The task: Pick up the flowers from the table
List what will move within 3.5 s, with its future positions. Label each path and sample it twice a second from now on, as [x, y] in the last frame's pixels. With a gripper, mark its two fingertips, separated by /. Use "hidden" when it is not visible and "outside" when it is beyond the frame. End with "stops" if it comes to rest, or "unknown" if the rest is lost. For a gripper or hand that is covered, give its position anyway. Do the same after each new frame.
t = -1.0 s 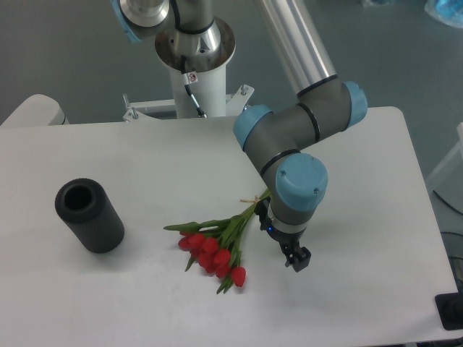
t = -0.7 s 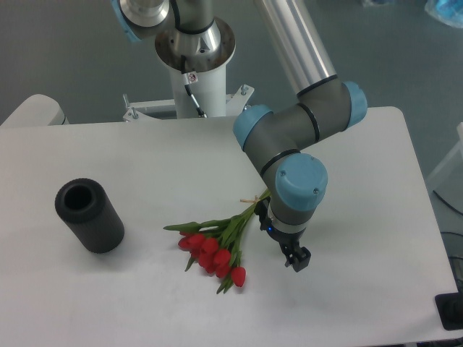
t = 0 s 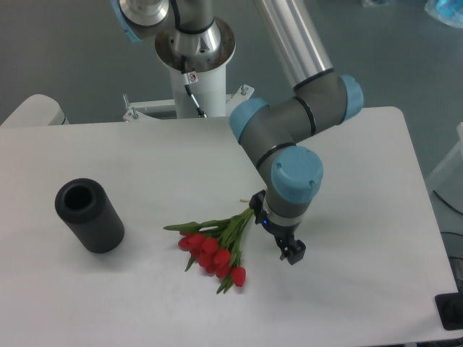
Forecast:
bouquet of red tulips: [227, 237] [227, 237] [227, 237] [225, 236] [223, 235] [228, 239] [240, 248] [250, 254]
gripper: [284, 257]/[261, 224] [268, 229]/[244, 200] [261, 225]/[236, 198] [250, 228]/[222, 206] [238, 225]/[230, 219] [242, 228]/[241, 227] [257, 231]/[257, 231] [266, 243]/[266, 243]

